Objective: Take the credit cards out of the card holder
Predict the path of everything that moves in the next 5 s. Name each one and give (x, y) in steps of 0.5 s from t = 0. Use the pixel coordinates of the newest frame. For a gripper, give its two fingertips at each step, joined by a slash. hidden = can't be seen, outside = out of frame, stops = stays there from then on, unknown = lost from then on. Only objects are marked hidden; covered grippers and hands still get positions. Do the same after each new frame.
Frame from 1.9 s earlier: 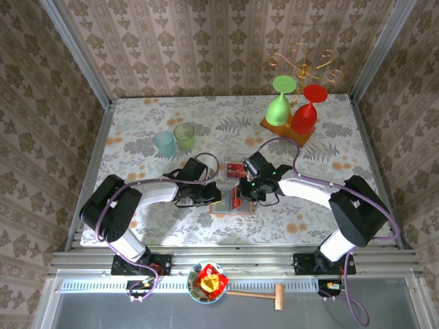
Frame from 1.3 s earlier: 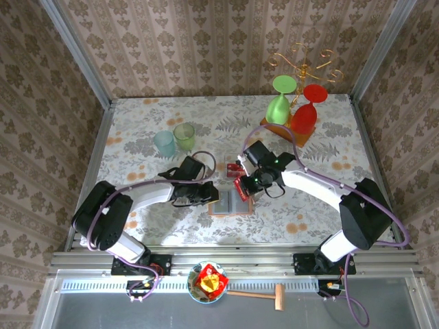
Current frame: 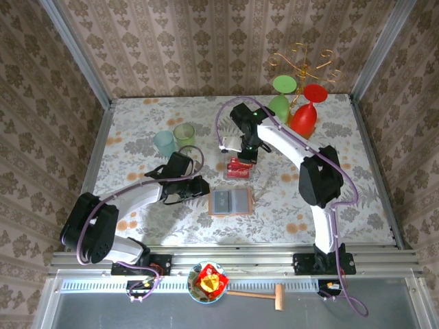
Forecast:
robot's left gripper: (207, 192)/(209, 191) (206, 192)/(208, 191) (206, 192)/(208, 191) (207, 192)/(209, 191) (207, 194)/(209, 193) (210, 196)/(213, 195) (209, 200)/(211, 199) (209, 203)/(210, 202) stops
robot's right gripper: (244, 161)/(244, 161) (241, 164)/(241, 164) (241, 166)/(241, 165) (241, 162)/(242, 159) (237, 169)/(239, 168) (233, 177)/(234, 177) (229, 187)/(233, 187) (225, 196)/(231, 196) (221, 199)/(228, 199) stops

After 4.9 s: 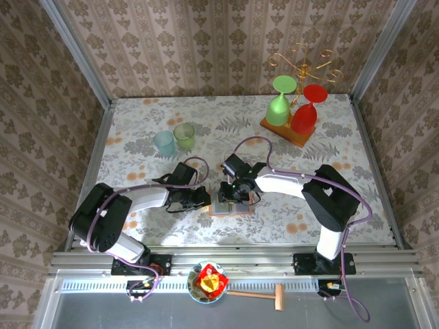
robot's left gripper: (209, 204)/(210, 203) (209, 204)/(210, 203) (209, 204)/(210, 203) (209, 204)/(210, 203) (207, 203)/(209, 203) (213, 197)/(217, 196) (216, 199)/(221, 197) (217, 200)/(222, 198) (218, 200)/(223, 198) stops
robot's right gripper: (221, 201)/(226, 201) (221, 201)/(226, 201) (222, 202)/(228, 202) (222, 201)/(229, 201) (224, 200)/(230, 201) (226, 200)/(232, 201) (227, 199)/(232, 201) (227, 199)/(232, 201) stops

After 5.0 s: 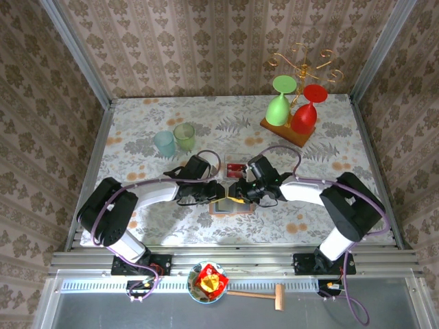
robot's left gripper: (221, 198)/(225, 196) (224, 195)/(230, 193) (231, 193)/(240, 191) (236, 195)/(247, 193) (237, 197)/(247, 195) (237, 194)/(247, 191) (224, 191)/(234, 188) (211, 198)/(218, 195) (212, 198)/(216, 197) (211, 202)/(215, 201) (211, 203)/(215, 201)
robot's right gripper: (228, 195)/(233, 197) (238, 190)/(242, 192) (245, 184)/(250, 187) (249, 184)/(254, 187) (250, 186)/(255, 189) (249, 187)/(254, 189) (243, 187)/(248, 190) (229, 192)/(234, 193) (225, 196)/(229, 197) stops

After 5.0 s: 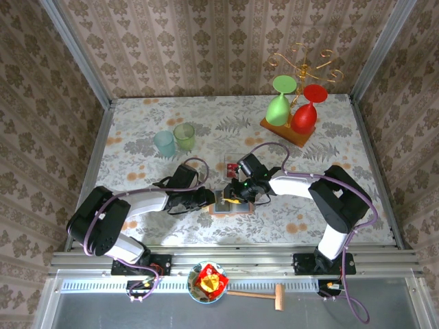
robot's left gripper: (211, 203)/(215, 201) (211, 203)/(215, 201) (211, 203)/(215, 201) (212, 202)/(216, 200) (219, 197)/(222, 196) (218, 200)/(221, 199) stops

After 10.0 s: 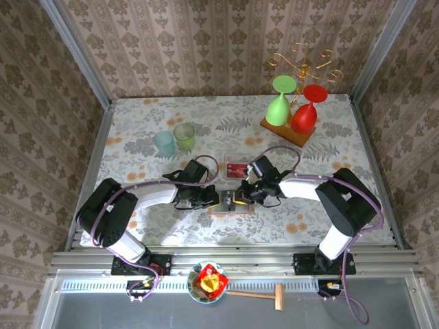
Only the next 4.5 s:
black credit card: (229, 200) (239, 199) (237, 199) (237, 199) (240, 198) (242, 192) (244, 180) (243, 167) (241, 161) (239, 154)
robot's left gripper: (217, 203)/(218, 203) (218, 202)/(218, 202) (218, 202)/(219, 202) (218, 202)/(218, 202) (215, 204)/(217, 203) (213, 198)/(215, 197) (201, 188)/(203, 187) (197, 187)/(199, 186) stops
robot's right gripper: (235, 200)/(235, 200) (244, 197)/(244, 197) (237, 197)/(238, 198) (239, 198)/(240, 199) (241, 199)/(241, 199) (244, 192)/(244, 192) (248, 181)/(248, 181) (247, 163)/(247, 163) (246, 155)/(246, 155) (243, 152)/(243, 152)

